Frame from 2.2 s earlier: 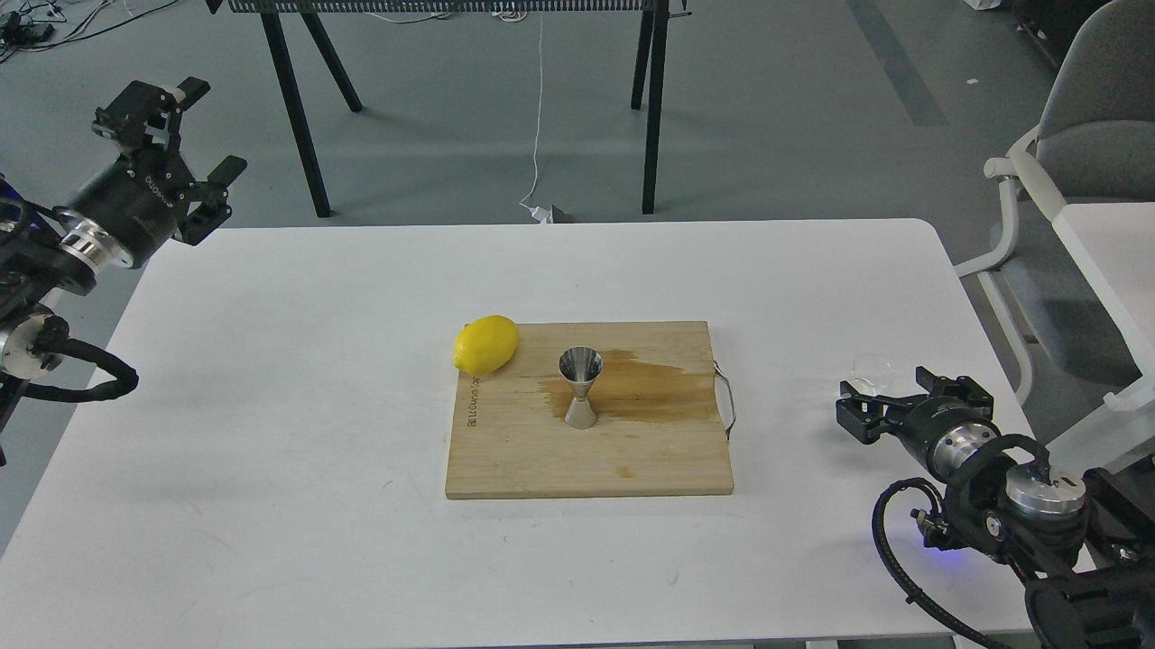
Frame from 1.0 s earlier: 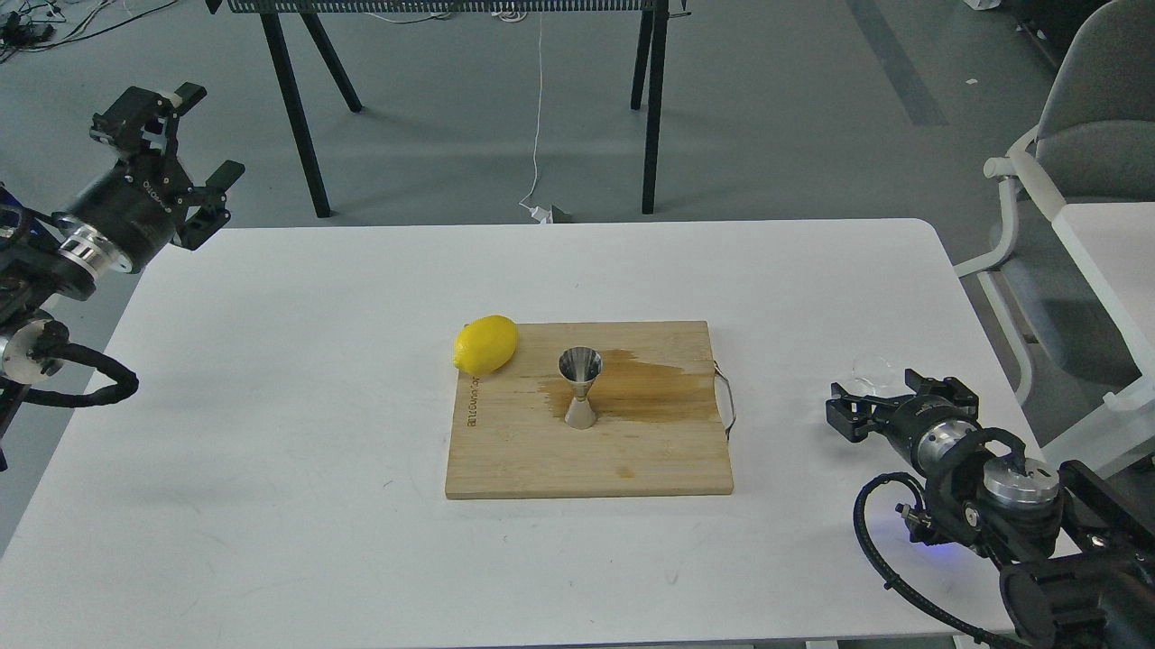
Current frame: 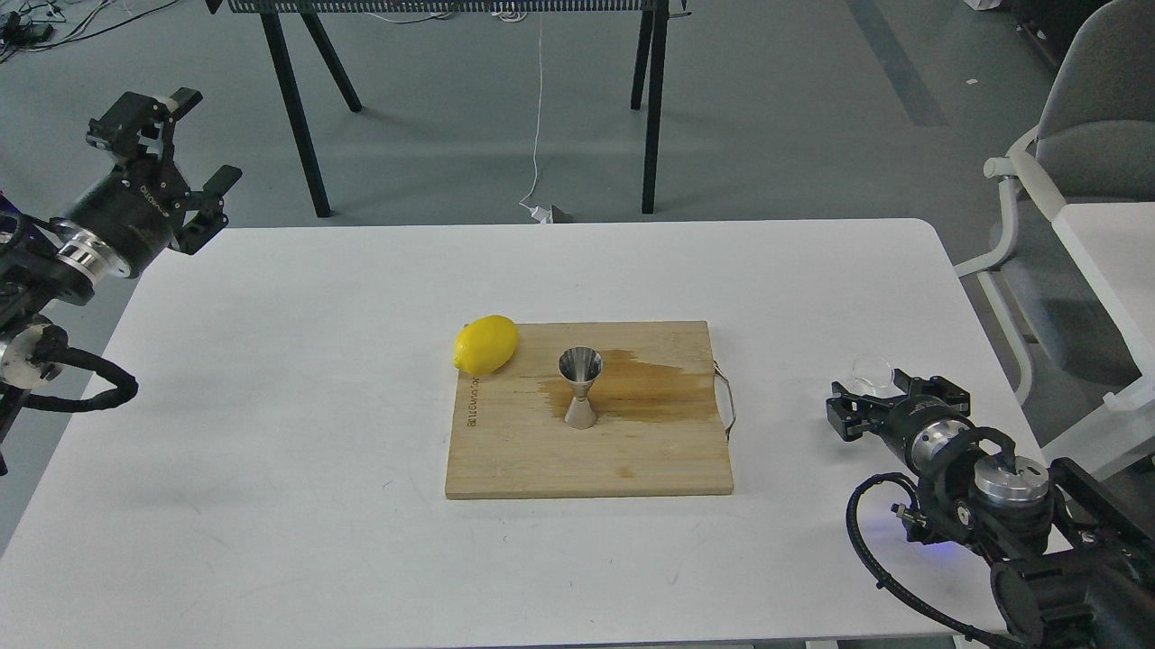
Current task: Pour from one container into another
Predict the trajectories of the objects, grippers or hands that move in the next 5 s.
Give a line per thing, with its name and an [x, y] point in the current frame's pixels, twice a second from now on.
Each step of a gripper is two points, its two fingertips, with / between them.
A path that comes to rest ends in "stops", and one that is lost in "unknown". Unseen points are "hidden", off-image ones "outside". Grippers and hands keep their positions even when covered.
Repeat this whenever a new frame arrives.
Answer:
small clear glass cup: [870, 384] [866, 383] [864, 382] [864, 380] [862, 378] [856, 373] [847, 370] [821, 357] [781, 334] [726, 312] [666, 293]
robot's right gripper: [895, 375]/[842, 385] [890, 376]/[842, 386] [884, 376]/[839, 386] [880, 375]/[841, 383] [879, 373]/[842, 381] [873, 367]/[838, 377] [870, 368]/[836, 378] [843, 350]/[810, 362] [794, 316]/[764, 337] [746, 290]/[718, 316] [670, 265]/[649, 297]

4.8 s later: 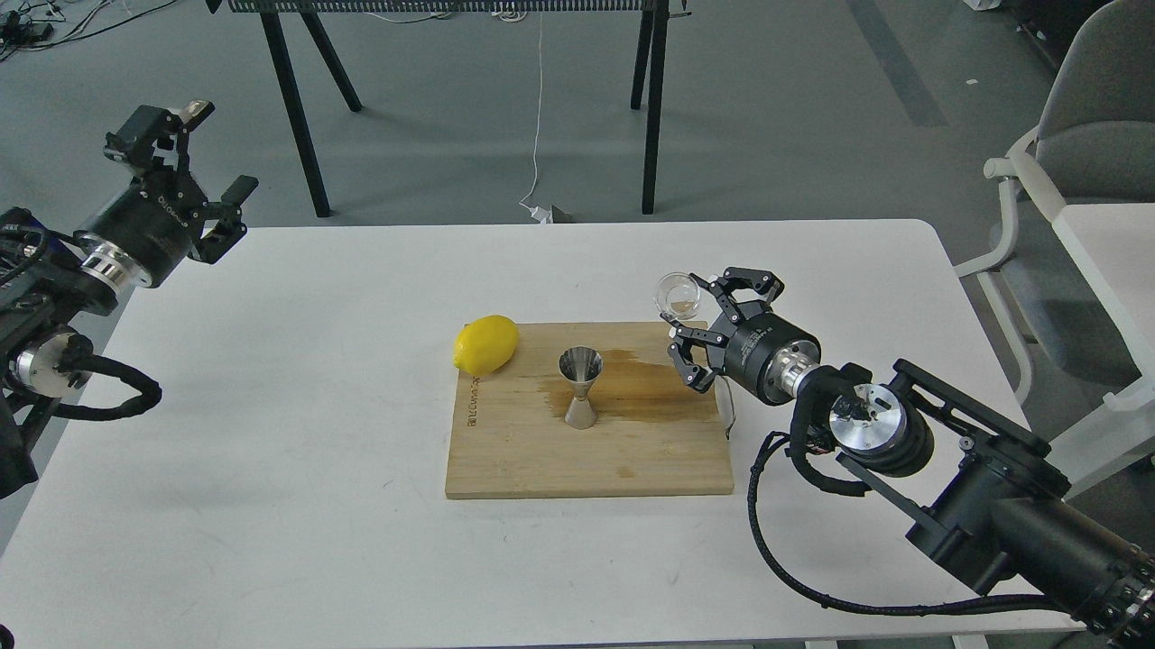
small clear glass cup: [682, 297] [628, 283] [614, 292] [610, 305] [604, 315] [598, 319] [594, 321] [595, 319] [590, 322] stops
robot's left gripper: [207, 108]/[248, 177] [206, 112]/[246, 180] [212, 118]/[251, 186] [219, 120]/[258, 188] [227, 128]/[265, 194] stops
robot's right gripper: [689, 277]/[666, 308] [637, 253]/[621, 289] [615, 265]/[603, 303] [616, 276]/[608, 315] [610, 287]/[605, 325] [606, 282]/[603, 321] [595, 291]/[596, 329] [596, 289]/[598, 327] [588, 295]/[593, 332] stops

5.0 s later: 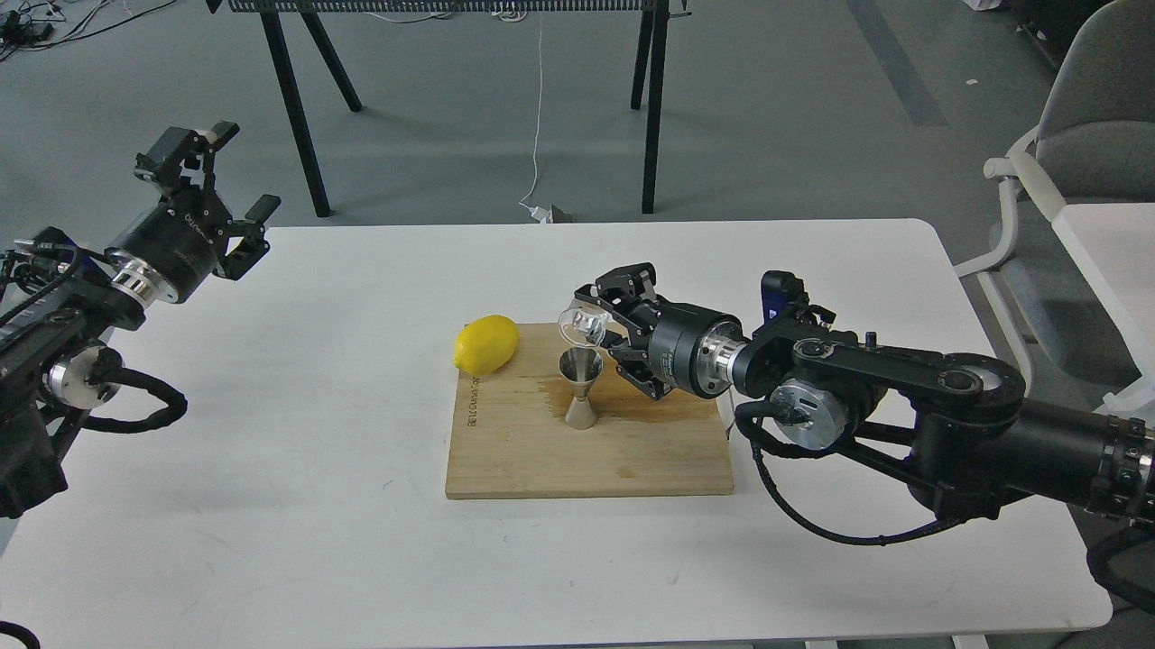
robot's right gripper: [583, 292]/[591, 328] [580, 295]/[591, 330] [579, 293]/[589, 327] [577, 294]/[590, 327] [579, 295]/[594, 326] [575, 294]/[592, 324] [568, 290]/[585, 320] [560, 294]/[579, 323] stops

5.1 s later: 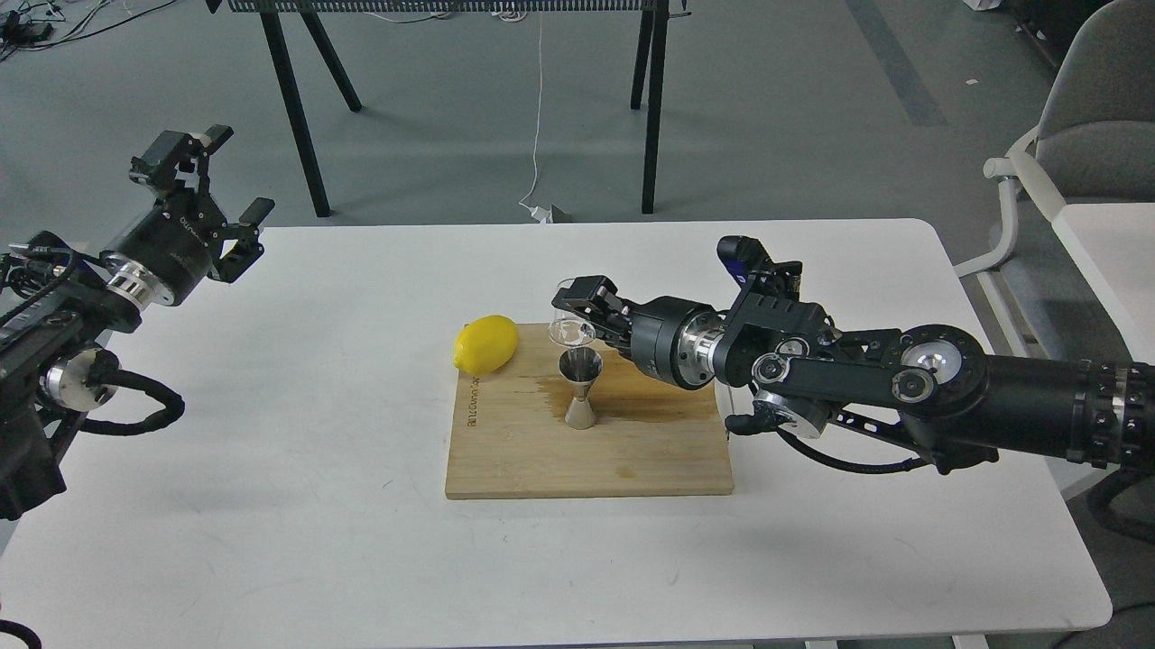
small clear glass cup: [574, 319] [574, 321] [574, 312] [574, 317] [576, 323] [580, 311] [606, 292] [667, 296] [763, 347] [837, 386] [853, 385]
robot's left gripper: [227, 133]/[265, 199] [227, 133]/[265, 199] [226, 136]/[263, 202] [223, 138]/[261, 203] [223, 139]/[260, 205] [228, 144]/[264, 210] [227, 147]/[264, 212] [230, 149]/[266, 213] [234, 158]/[269, 222] [235, 171]/[269, 235] [242, 180]/[275, 242]
robot's right gripper: [560, 297]/[583, 320] [560, 302]/[584, 323] [559, 297]/[584, 316] [559, 304]/[585, 321] [559, 309]/[586, 326] [560, 297]/[584, 317] [596, 261]/[611, 291] [674, 255]/[666, 290] [789, 307]/[761, 334] [863, 372]/[825, 387] [885, 388]/[847, 397]

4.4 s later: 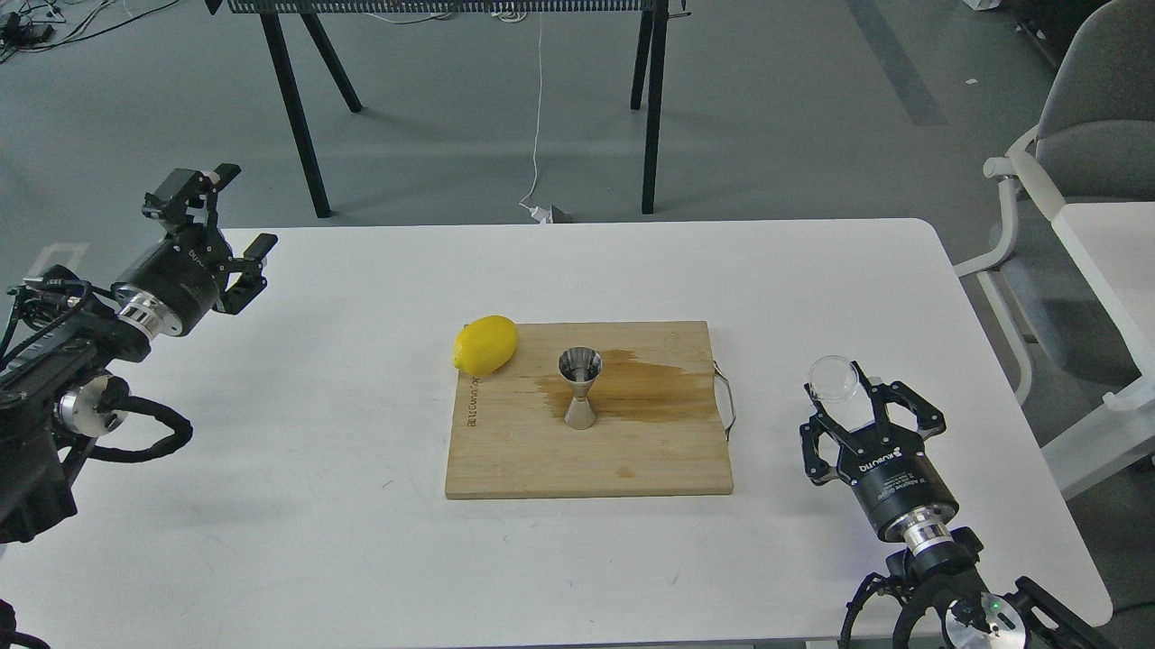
small clear glass cup: [836, 386] [851, 385] [867, 384] [848, 380] [846, 384] stops
robot's left gripper: [235, 171]/[269, 235] [242, 180]/[275, 242] [247, 181]/[280, 243] [248, 182]/[282, 244] [247, 185]/[281, 247] [247, 186]/[280, 248] [247, 186]/[280, 249] [247, 186]/[280, 248] [243, 188]/[276, 251] [229, 189]/[267, 251] [205, 181]/[250, 242]
robot's right gripper: [855, 367]/[818, 383] [883, 386]/[845, 396] [892, 374]/[855, 382] [865, 372]/[828, 379] [852, 382]/[815, 389] [866, 380]/[824, 386] [870, 387]/[824, 392] [875, 399]/[814, 407] [884, 396]/[821, 408] [942, 350]/[872, 366] [976, 195]/[893, 224]

